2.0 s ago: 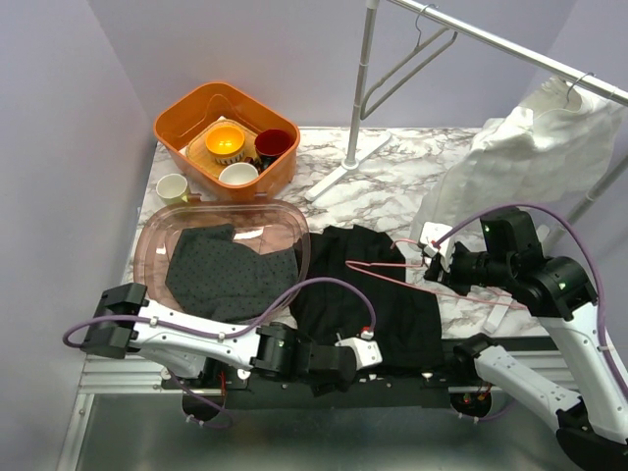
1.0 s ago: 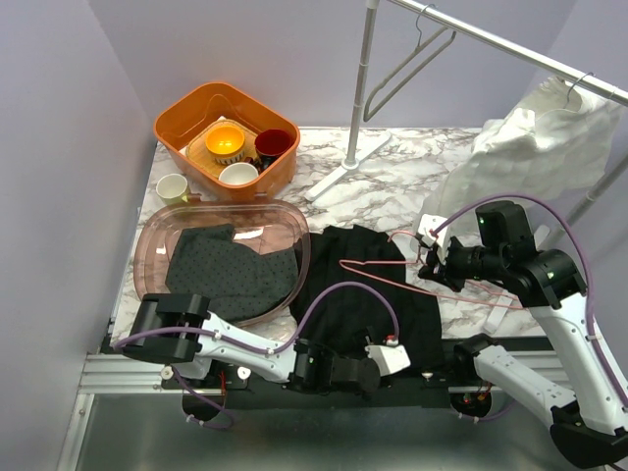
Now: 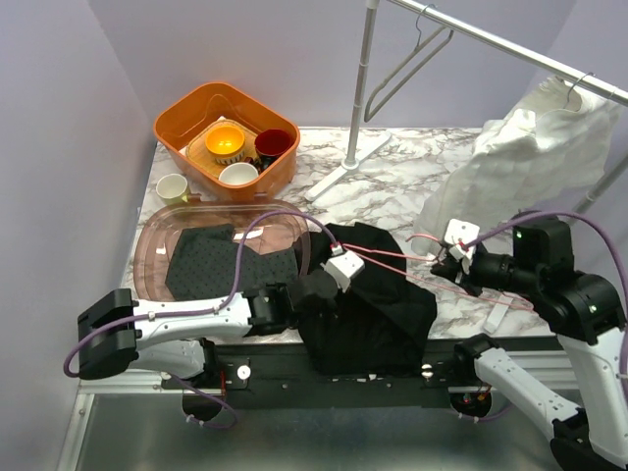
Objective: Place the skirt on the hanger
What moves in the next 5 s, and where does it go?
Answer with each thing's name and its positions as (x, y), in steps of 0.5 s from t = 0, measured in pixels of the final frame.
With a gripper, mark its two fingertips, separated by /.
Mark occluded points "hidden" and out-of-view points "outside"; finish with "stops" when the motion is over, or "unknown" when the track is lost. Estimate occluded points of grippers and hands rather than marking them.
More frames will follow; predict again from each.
black skirt: (363, 299) (362, 298) (362, 296) (361, 293) (361, 286) (361, 282) (361, 278) (362, 270) stops
pink wire hanger: (436, 270) (430, 281) (430, 278) (431, 287) (438, 294) (428, 284) (407, 278) (390, 260) stops
robot's left gripper: (348, 293)/(348, 293) (350, 270)/(350, 270) (355, 249)/(355, 249) (343, 244)/(343, 244) (351, 229)/(351, 229) (365, 226)/(365, 226) (379, 222)/(379, 222) (327, 209)/(346, 231) (327, 244)/(350, 266) (328, 235)/(339, 240) (353, 250)/(353, 250)
robot's right gripper: (431, 268)/(431, 268) (441, 287)/(441, 287) (437, 288)/(437, 288) (437, 291)/(437, 291) (429, 296)/(429, 296) (412, 284)/(412, 284) (388, 277)/(388, 277) (381, 257)/(381, 257) (380, 252)/(380, 252) stops

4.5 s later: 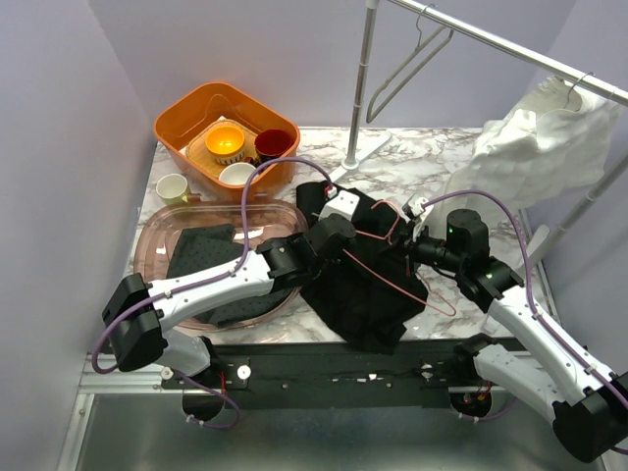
black skirt: (361, 268) (361, 270) (359, 275) (355, 278) (354, 282) (363, 283) (353, 287) (342, 292) (344, 290) (355, 284) (364, 273)
pink wire hanger: (388, 256) (389, 256) (393, 257) (398, 258) (404, 263) (397, 231) (374, 236) (349, 241) (336, 245) (334, 249) (345, 240)
robot's left gripper: (330, 237)/(334, 239) (359, 251)/(359, 251) (344, 233)/(361, 268) (351, 215)/(351, 253) (362, 247)/(362, 247) (363, 228)/(363, 228) (319, 254)/(319, 254) (309, 260)/(309, 260) (302, 264)/(302, 264) (295, 267)/(295, 267) (312, 253)/(312, 253)
robot's right gripper: (379, 252)/(379, 252) (379, 250)/(379, 250) (381, 250)/(381, 250) (384, 253)/(384, 253) (387, 256)/(387, 256) (423, 256)/(434, 224) (416, 284)/(427, 248) (397, 287)/(404, 260) (387, 277)/(388, 268) (426, 222)/(426, 222) (455, 196)/(455, 196)

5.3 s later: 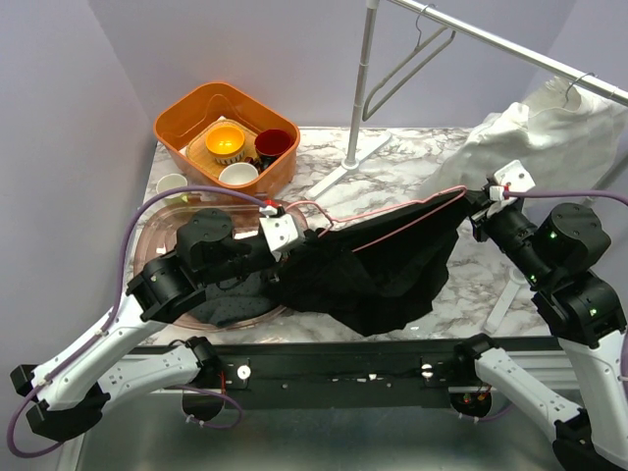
black skirt: (370, 266) (358, 272) (338, 279) (330, 280) (347, 280) (357, 273) (360, 270) (363, 270) (367, 275) (361, 285) (365, 294)
pink wire hanger: (353, 233) (348, 240) (353, 228) (356, 225) (352, 241) (349, 245) (348, 242) (349, 240) (358, 254) (360, 253) (360, 273)
robot's left gripper: (316, 246)/(316, 246) (306, 257)/(306, 257) (318, 246)/(318, 246) (322, 244)/(322, 244) (308, 258)/(308, 258) (309, 253)/(309, 253) (300, 244)/(300, 244) (302, 241)/(302, 241) (318, 253)/(318, 253) (325, 245)/(325, 245) (327, 258)/(327, 258)
robot's right gripper: (464, 188)/(464, 188) (441, 213)/(441, 212) (410, 241)/(416, 237) (395, 250)/(395, 250) (441, 215)/(441, 215) (472, 199)/(472, 199) (470, 205)/(470, 205) (470, 201)/(470, 201) (448, 214)/(448, 214) (402, 278)/(402, 278) (428, 287)/(433, 254)

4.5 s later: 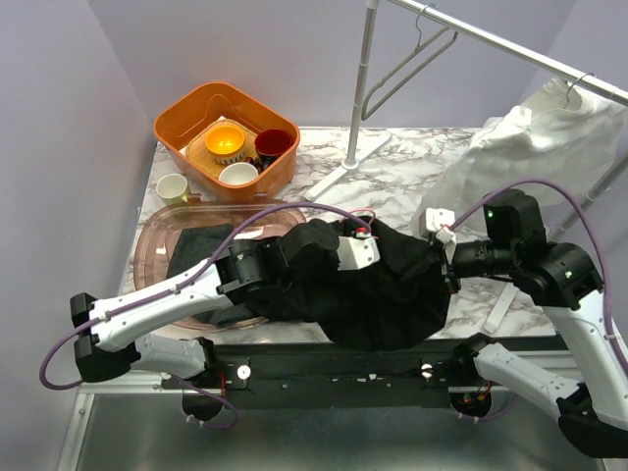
black skirt: (361, 286) (365, 294) (369, 300) (375, 296) (382, 285) (388, 274) (413, 247) (442, 224) (454, 226) (452, 194) (460, 181)
pink wire hanger: (360, 253) (360, 273) (368, 279) (377, 271) (388, 256) (398, 241) (430, 212) (467, 187) (479, 186) (488, 136) (494, 121)
white garment: (520, 162) (520, 162) (520, 162) (521, 162) (522, 163) (524, 164) (530, 166) (537, 169) (528, 169) (530, 181) (534, 175)
robot's left gripper: (325, 244)/(325, 244) (327, 258)/(327, 258) (337, 263)/(337, 263) (322, 238)/(333, 268) (325, 239)/(353, 266) (351, 255)/(351, 255) (315, 236)/(343, 246) (274, 215)/(307, 227) (275, 216)/(308, 227) (277, 217)/(309, 229) (280, 221)/(312, 233)
robot's right gripper: (402, 278)/(402, 278) (428, 287)/(433, 253) (407, 298)/(406, 269) (412, 281)/(412, 281) (420, 267)/(420, 267) (426, 265)/(426, 265) (441, 252)/(441, 252) (466, 231)/(466, 231) (473, 230)/(473, 230) (478, 177)/(478, 177) (474, 159)/(474, 159)

